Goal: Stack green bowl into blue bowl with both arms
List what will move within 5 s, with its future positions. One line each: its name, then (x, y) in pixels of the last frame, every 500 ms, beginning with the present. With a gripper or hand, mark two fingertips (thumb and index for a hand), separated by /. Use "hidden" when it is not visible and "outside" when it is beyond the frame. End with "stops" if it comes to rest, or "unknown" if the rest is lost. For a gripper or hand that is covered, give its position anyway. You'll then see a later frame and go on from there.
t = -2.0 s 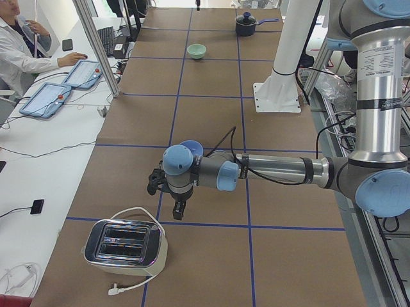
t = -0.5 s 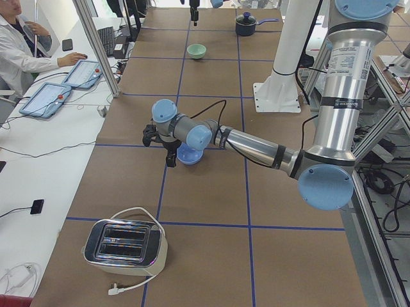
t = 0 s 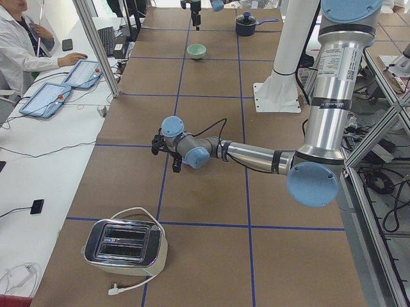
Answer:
green bowl: (196, 51) (196, 51) (196, 51) (196, 51) (196, 51) (197, 51) (198, 51) (194, 51) (191, 52) (188, 52) (189, 55)
blue bowl: (190, 152) hidden hidden hidden hidden hidden hidden hidden hidden (195, 90) (197, 90)
left gripper: (176, 173)/(177, 169) (179, 172)/(180, 168) (181, 172)/(182, 168) (182, 171)/(183, 168) (182, 170)/(183, 168) (182, 168)/(183, 166) (181, 162)/(181, 160) (187, 141)/(187, 139) (193, 120)/(193, 118) (199, 100)/(199, 98) (199, 100)/(199, 98)
right gripper: (197, 31)/(198, 29) (198, 37)/(199, 36) (199, 43)/(199, 41) (198, 45)/(198, 44) (197, 48)/(197, 46) (196, 49)/(196, 48) (195, 49)/(195, 47) (193, 49)/(193, 48) (190, 49)/(190, 48) stops
hand on the left: (35, 28)/(30, 24) (40, 29)/(37, 24) (42, 28)/(38, 24) (35, 28)/(30, 24) (28, 27)/(22, 24) stops

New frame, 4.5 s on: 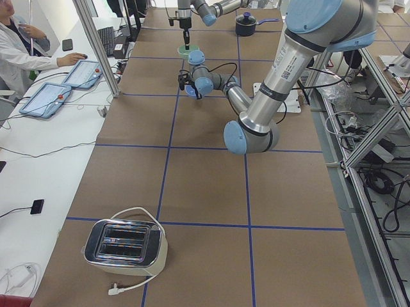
green bowl: (188, 52) (189, 55) (190, 58) (191, 61) (194, 66) (197, 74) (200, 82) (200, 84) stops
left gripper: (199, 100)/(199, 98) (199, 100)/(199, 98) (199, 100)/(199, 98) (200, 100)/(200, 98) (191, 108)/(191, 104) (186, 113)/(186, 110) (183, 118)/(183, 115) stops
right gripper: (187, 50)/(187, 49) (189, 52)/(189, 51) (190, 55)/(190, 54) (192, 58)/(192, 56) (192, 61)/(192, 60) (194, 69)/(195, 68) (197, 78)/(197, 77) stops

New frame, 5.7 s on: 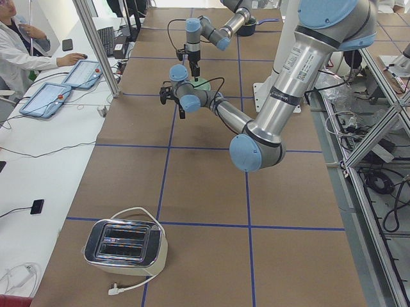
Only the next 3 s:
left gripper: (183, 120)/(183, 116) (174, 118)/(175, 115) (167, 135)/(169, 132) (161, 155)/(163, 152) (166, 176)/(168, 173) (171, 197)/(173, 194) (174, 212)/(177, 209)
right gripper: (196, 81)/(197, 79) (188, 62)/(188, 61) (182, 46)/(183, 44) (177, 30)/(178, 29) outside outside outside

